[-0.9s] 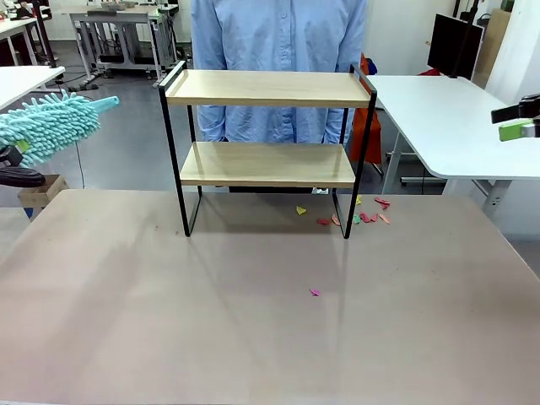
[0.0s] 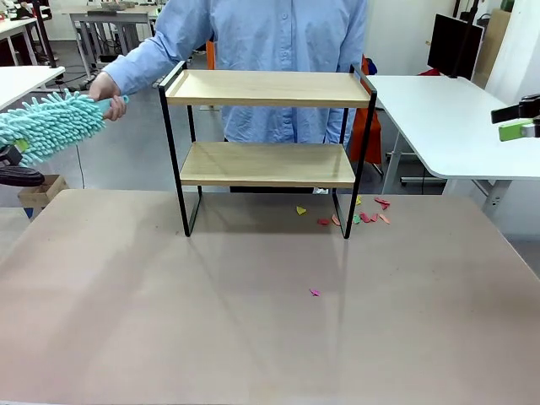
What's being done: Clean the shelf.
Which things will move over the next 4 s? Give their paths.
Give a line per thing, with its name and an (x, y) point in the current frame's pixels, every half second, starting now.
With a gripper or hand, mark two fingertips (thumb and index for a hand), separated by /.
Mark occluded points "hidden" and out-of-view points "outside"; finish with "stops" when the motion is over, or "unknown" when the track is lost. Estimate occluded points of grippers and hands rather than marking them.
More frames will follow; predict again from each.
turquoise microfiber duster: (47, 127) (48, 128) (51, 128) (54, 126) (58, 124) (62, 122) hidden hidden hidden
human hand: (91, 100)/(105, 116) (92, 100)/(105, 117) (96, 100)/(107, 117) (99, 99)/(111, 116) (104, 99)/(115, 115) (110, 98)/(119, 114) outside outside outside
robot's left gripper: (23, 142)/(17, 143) (27, 142)/(11, 144) (30, 142)/(8, 147) outside outside stops

